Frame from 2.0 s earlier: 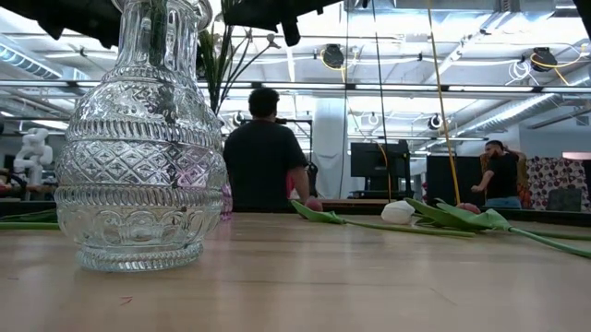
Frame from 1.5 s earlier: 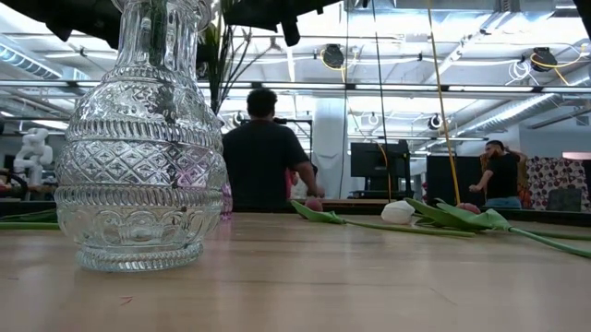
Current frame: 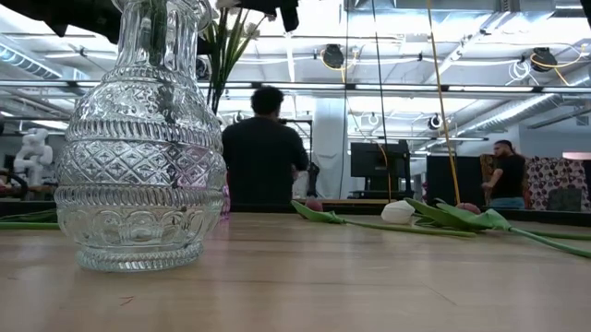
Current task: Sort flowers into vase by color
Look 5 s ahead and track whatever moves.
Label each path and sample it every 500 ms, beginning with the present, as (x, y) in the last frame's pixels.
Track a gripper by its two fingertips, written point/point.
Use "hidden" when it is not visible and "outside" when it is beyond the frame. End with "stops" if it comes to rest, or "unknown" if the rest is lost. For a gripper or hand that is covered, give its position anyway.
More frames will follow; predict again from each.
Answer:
purple glass vase: (209, 174) (209, 174) (213, 174) (218, 174) (219, 174) (224, 174) stops
white blossom sprigs with grassy leaves: (218, 68) (215, 67) (217, 66) (222, 66) (227, 66) (236, 66) (239, 67) stops
robot's left gripper: (211, 49)/(211, 49) (210, 49)/(210, 49) (207, 55)/(207, 53) (207, 57)/(206, 55) (203, 68)/(201, 61) (203, 70)/(200, 58) (203, 71)/(201, 60) (203, 72)/(201, 61) (190, 74)/(190, 65) (161, 91)/(161, 78) (212, 88)/(217, 76)
robot's right gripper: outside (218, 21)/(218, 21) (216, 50)/(216, 51) (221, 63)/(227, 70) (249, 43)/(256, 55) (289, 32)/(295, 44) (265, 64)/(270, 74) (296, 47)/(299, 57) (380, 63)/(384, 70) (367, 91)/(370, 102) (325, 91)/(326, 103)

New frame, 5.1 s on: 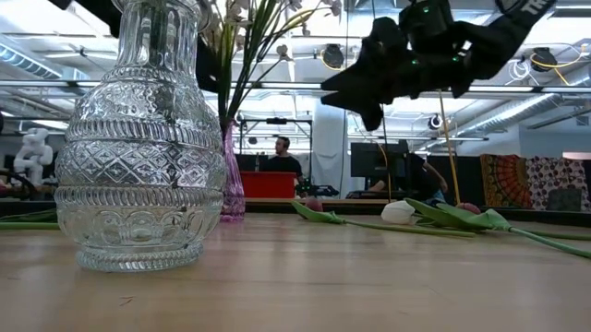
purple glass vase: (225, 174) (231, 174) (237, 174) (241, 173) stops
white blossom sprigs with grassy leaves: (244, 68) (243, 67) (242, 65) (242, 65) (245, 65) (252, 67) (261, 70) stops
tulip with dark green stem: (63, 217) (63, 217) (63, 217) (63, 217) (63, 217) (63, 217) (63, 217) (63, 217) (63, 217) (66, 217) (81, 214)
robot's left gripper: (220, 88)/(226, 77) (229, 95)/(235, 88) (233, 84)/(234, 84) (232, 54)/(232, 54) (237, 65)/(237, 64) (237, 66)/(240, 59) (209, 93)/(212, 86) (149, 133)/(161, 126) (92, 173)/(110, 169) (71, 205)/(85, 208) (91, 217)/(92, 217)
robot's right gripper: (319, 87)/(319, 99) (321, 81)/(318, 95) (320, 88)/(318, 101) (308, 68)/(308, 82) (307, 68)/(307, 82) (309, 75)/(308, 88) (354, 103)/(356, 114) (415, 150)/(423, 158) (422, 151)/(428, 159) (428, 151)/(435, 159) (423, 147)/(433, 156)

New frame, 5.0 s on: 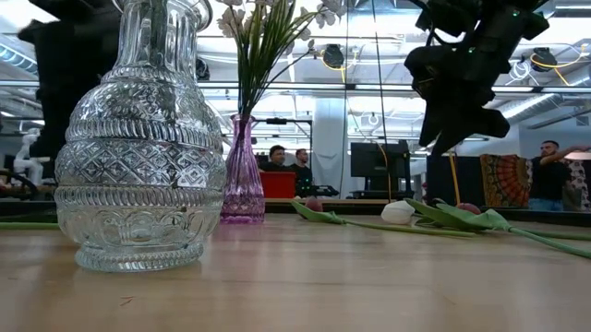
clear patterned glass vase: (142, 144) (142, 144) (142, 144) (142, 144) (142, 144) (144, 144) (158, 142) (163, 142) stops
tulip with dark green stem: (81, 214) (81, 106) (94, 4) hidden hidden (166, 3) (173, 6) (180, 18) (183, 29) (182, 37) (180, 45)
robot's left gripper: (91, 217)/(92, 217) (102, 108)/(103, 108) outside outside outside outside outside outside outside outside outside
robot's right gripper: (423, 147)/(433, 156) (445, 144)/(455, 154) (461, 140)/(467, 150) (449, 130)/(454, 142) (445, 127)/(450, 139) (445, 127)/(450, 139) (444, 127)/(450, 139) (438, 125)/(446, 138) stops

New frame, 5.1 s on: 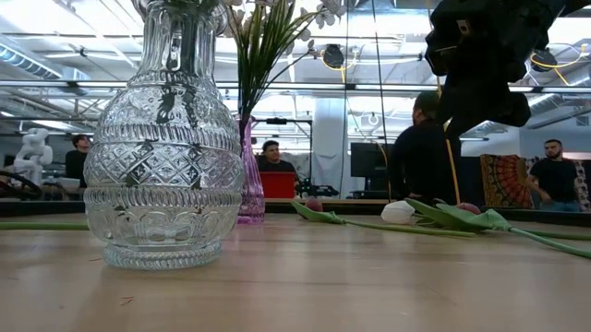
dark pink tulip: (506, 226) (506, 226) (506, 226) (506, 226) (505, 227) (501, 231) (463, 228) (473, 178) (478, 116) hidden hidden
white tulip: (464, 219) (464, 219) (464, 219) (464, 219) (463, 220) (458, 223) (446, 221) (428, 220) stops
robot's left gripper: outside (162, 19)/outside (101, 126)/(105, 116) (96, 132)/(102, 126) (96, 132)/(101, 126) (97, 132)/(102, 125) (111, 122)/(117, 110) (116, 115)/(128, 98) (126, 125)/(139, 108) (121, 138)/(133, 123) (104, 143)/(109, 128)
robot's right gripper: (438, 125)/(447, 138) (412, 110)/(422, 124) (419, 132)/(420, 133) (470, 155)/(472, 155) (495, 213)/(514, 210) (475, 227)/(502, 224) (444, 227)/(457, 225) (453, 212)/(453, 212) (510, 120)/(511, 120) outside outside

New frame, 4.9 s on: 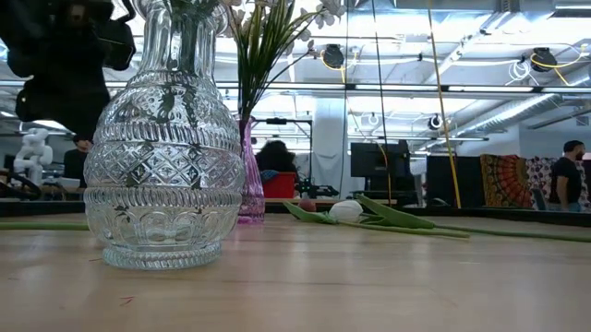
clear patterned glass vase: (167, 144) (167, 144) (167, 144) (167, 144) (176, 144) (194, 144) (201, 145) stops
tulip with dark green stem: (180, 46) (180, 46) (180, 46) (180, 46) (188, 47) (204, 49) (211, 50) stops
dark pink tulip: hidden hidden hidden hidden (194, 18) (210, 44) (218, 55) stops
robot's left gripper: (106, 143)/(114, 127) (100, 144)/(101, 128) (99, 144)/(99, 129) (99, 144)/(99, 129) (99, 144)/(99, 129) (100, 143)/(100, 129) (100, 143)/(100, 129) (101, 143)/(103, 128) (101, 143)/(103, 128) (60, 146)/(45, 128) outside
robot's right gripper: outside outside outside outside outside outside outside outside outside/(382, 15) (440, 87)/(446, 95) (439, 86)/(446, 95)

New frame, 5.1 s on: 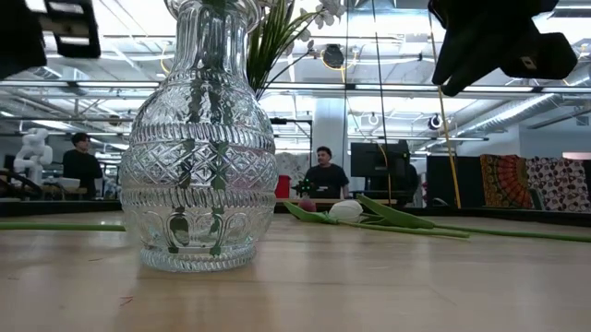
white tulip: (32, 226) (32, 226) (32, 226) (32, 233) (31, 238) (24, 232) (45, 154) (107, 100) (148, 53) hidden hidden
robot's left gripper: outside (6, 161)/outside outside outside outside (11, 251)/(11, 251) (17, 187)/(17, 187) (91, 144)/(91, 144) (139, 77)/(139, 77) outside outside
robot's right gripper: (438, 86)/(446, 95) (420, 76)/(430, 85) (407, 60)/(417, 71) (393, 49)/(402, 60) (389, 43)/(398, 55) (387, 44)/(396, 55) (404, 43)/(413, 55) (415, 40)/(422, 52) (455, 60)/(457, 67) (436, 85)/(436, 85) (420, 99)/(420, 99)

